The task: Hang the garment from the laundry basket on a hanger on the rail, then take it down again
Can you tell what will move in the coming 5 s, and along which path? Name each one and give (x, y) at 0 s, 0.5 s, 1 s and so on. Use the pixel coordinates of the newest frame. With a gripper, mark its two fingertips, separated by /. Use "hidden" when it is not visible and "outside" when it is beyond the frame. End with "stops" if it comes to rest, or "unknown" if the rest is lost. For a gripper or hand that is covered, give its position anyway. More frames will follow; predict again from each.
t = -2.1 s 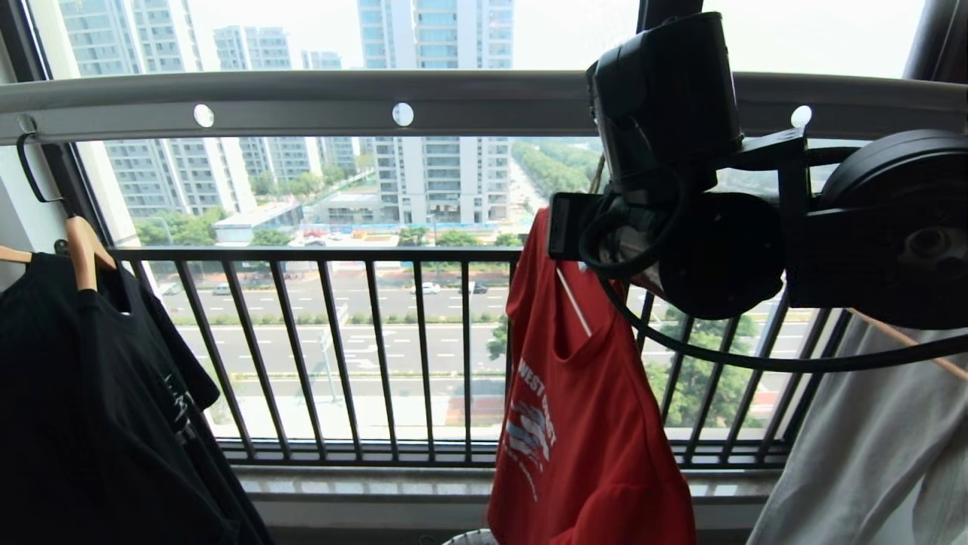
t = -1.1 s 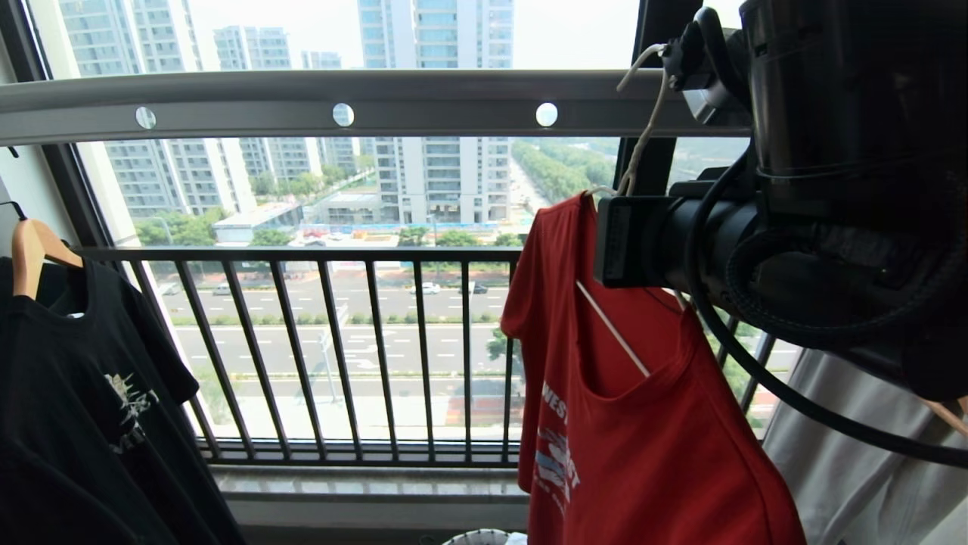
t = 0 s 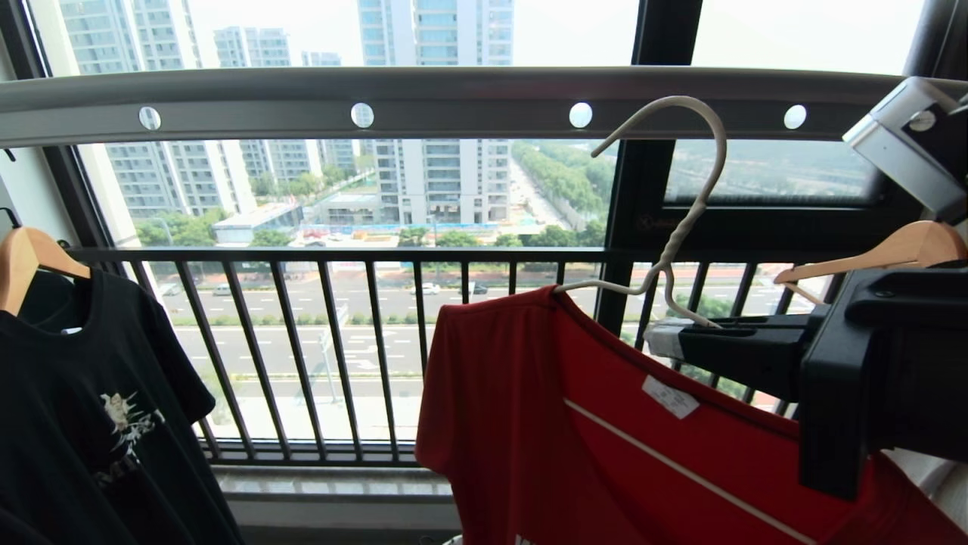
red T-shirt: (650, 507) (618, 512) (582, 522) (582, 526) (582, 530) (590, 523) (589, 527) (588, 522) (596, 496) (593, 494) (587, 497)
white wire hanger: (665, 371) (636, 380) (597, 406) (595, 413) (593, 421) (596, 404) (592, 409) (590, 400) (593, 357) (583, 357) (571, 364)
robot's left gripper: outside outside outside outside outside outside outside outside (139, 311)/(141, 312) (365, 343)/(367, 345) (431, 371)/(433, 372)
robot's right gripper: (655, 339)/(659, 336) (622, 352)/(626, 348) (592, 378)/(596, 374) (587, 403)/(591, 398) (590, 397)/(593, 392) (593, 376)/(597, 372) (586, 380)/(589, 377) (583, 379)/(587, 376) (582, 327)/(586, 325) (570, 340)/(573, 337) (554, 347)/(557, 345)

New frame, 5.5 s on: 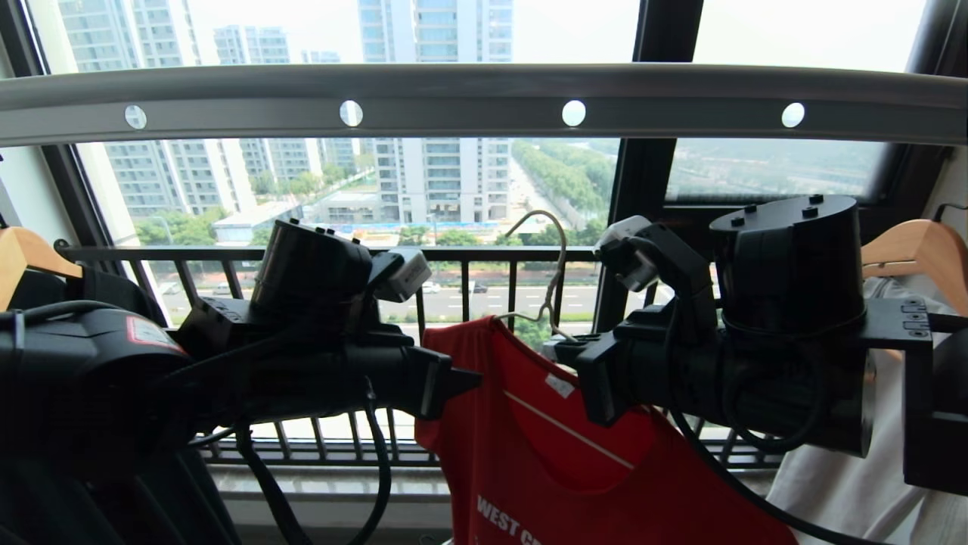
red T-shirt: (582, 500) (582, 500) (582, 500) (578, 500) (574, 499) (566, 494) (562, 484) (558, 481) (553, 478) (532, 480) (535, 491)
white wire hanger: (560, 371) (560, 369) (561, 368) (558, 368) (555, 368) (552, 368) (550, 366) (549, 365) (548, 364) (543, 354) (538, 346)
robot's left gripper: (441, 360)/(481, 372) (438, 352)/(501, 369) (433, 329)/(503, 343) (416, 324)/(487, 338) (434, 330)/(465, 336) (444, 329)/(446, 329) (420, 308)/(422, 308) (409, 308)/(411, 308) (402, 316)/(404, 316) (382, 306)/(383, 306) (410, 330)/(412, 330)

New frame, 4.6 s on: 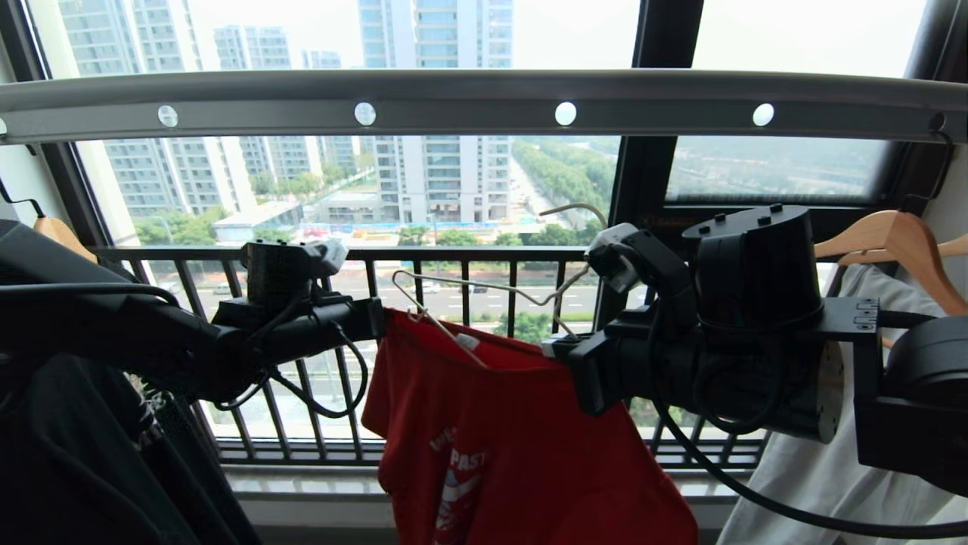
red T-shirt: (526, 481) (535, 492) (514, 492) (520, 498) (526, 503) (519, 510) (487, 520) (455, 530) (433, 530) (457, 526) (449, 513)
white wire hanger: (541, 351) (535, 343) (499, 315) (500, 315) (500, 315) (501, 313) (504, 309) stops
robot's left gripper: (387, 310)/(388, 310) (417, 334)/(419, 334) (440, 346)/(442, 347) (467, 400)/(469, 401) (489, 491)/(491, 493) (486, 527)/(487, 529) (463, 483)/(465, 485) (443, 501)/(445, 503) (450, 488)/(452, 489) (453, 449)/(455, 450) (447, 414)/(449, 415)
robot's right gripper: (553, 348)/(557, 346) (539, 338)/(543, 336) (509, 311)/(513, 310) (508, 310)/(511, 309) (506, 301)/(510, 300) (505, 297)/(509, 296) (506, 294)/(510, 294) (511, 286)/(515, 285) stops

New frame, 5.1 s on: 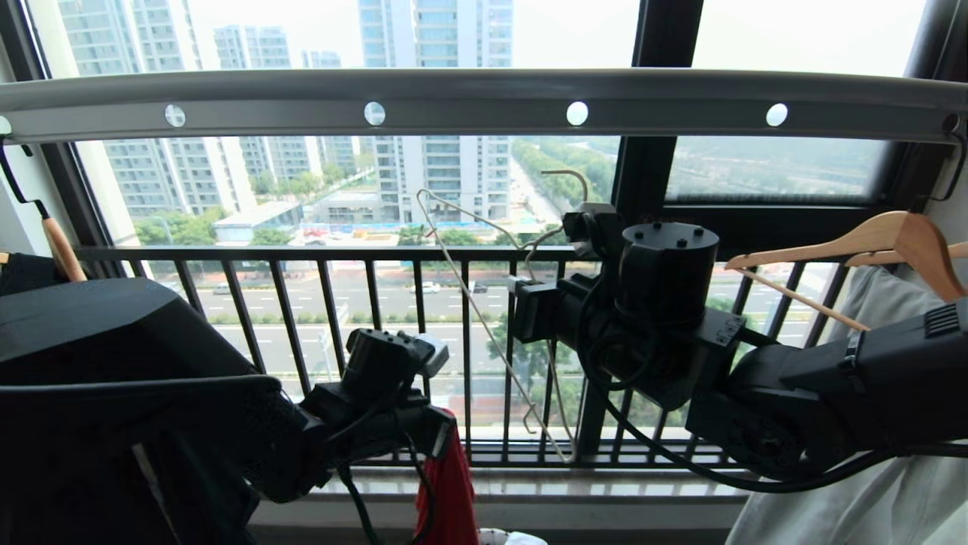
red T-shirt: (448, 512) (451, 502) (457, 513) (457, 525) (468, 534) (475, 540) stops
white wire hanger: (507, 303) (508, 303) (512, 303) (514, 304) (515, 304) (516, 304) (516, 307) (541, 323) (565, 318) (574, 290) (581, 269)
robot's left gripper: (447, 408)/(449, 409) (447, 393)/(449, 394) (454, 414)/(455, 416) (450, 432)/(452, 433) (444, 421)/(461, 434) (434, 417)/(468, 443) (454, 423)/(456, 424) (464, 397)/(466, 398) (446, 351)/(448, 352) (378, 264)/(381, 265) (331, 225)/(334, 227)
robot's right gripper: (514, 285)/(517, 284) (515, 286)/(518, 285) (520, 284)/(524, 284) (521, 286)/(524, 285) (521, 286)/(524, 285) (522, 284)/(525, 284) (522, 285)/(526, 285) (543, 316)/(547, 315) (575, 298)/(579, 297) (573, 269)/(577, 267) (582, 246)/(586, 244)

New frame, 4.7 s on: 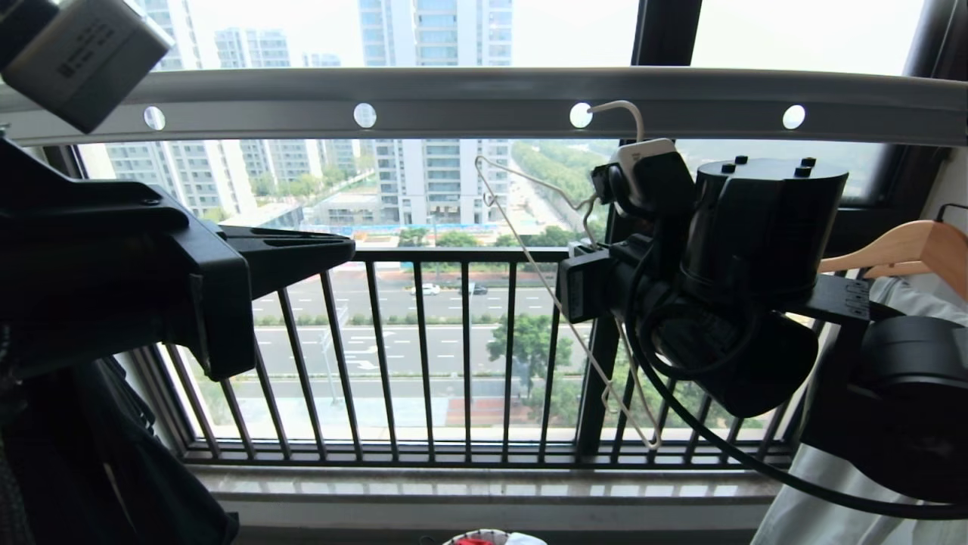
white wire hanger: (576, 271) (585, 268) (573, 263) (571, 254) (570, 256) (575, 261) (582, 264) (578, 269) (570, 276) (571, 286) (560, 286)
robot's left gripper: (347, 237)/(350, 239) (323, 222)/(326, 224) (316, 221)/(319, 223) (312, 219)/(315, 221) (302, 213)/(305, 215) (280, 201)/(284, 203) (247, 184)/(250, 186) (232, 230)/(235, 233) (315, 308)/(318, 311) (220, 384)/(222, 387) (74, 490)/(78, 491)
robot's right gripper: (576, 250)/(581, 249) (586, 244)/(590, 243) (576, 240)/(580, 238) (572, 230)/(576, 229) (572, 235)/(576, 234) (576, 228)/(580, 226) (576, 242)/(597, 228) (591, 278)/(649, 235) (700, 334)/(781, 262) (929, 319)/(931, 317) outside

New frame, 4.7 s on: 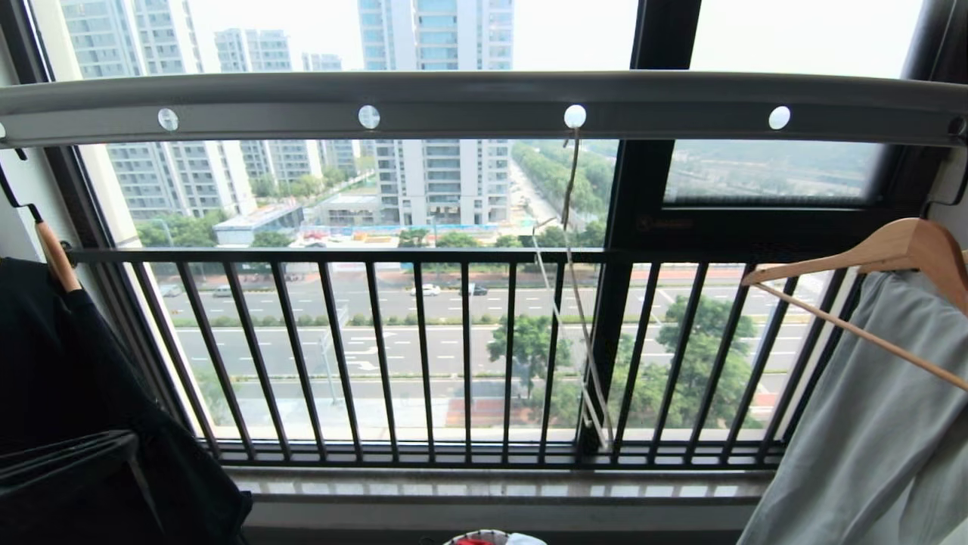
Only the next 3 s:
white wire hanger: (572, 291) (550, 282) (528, 274) (528, 268) (533, 266) (541, 276) (549, 286)
robot's left gripper: (139, 429)/(142, 432) (30, 519)/(34, 520) outside outside outside stops

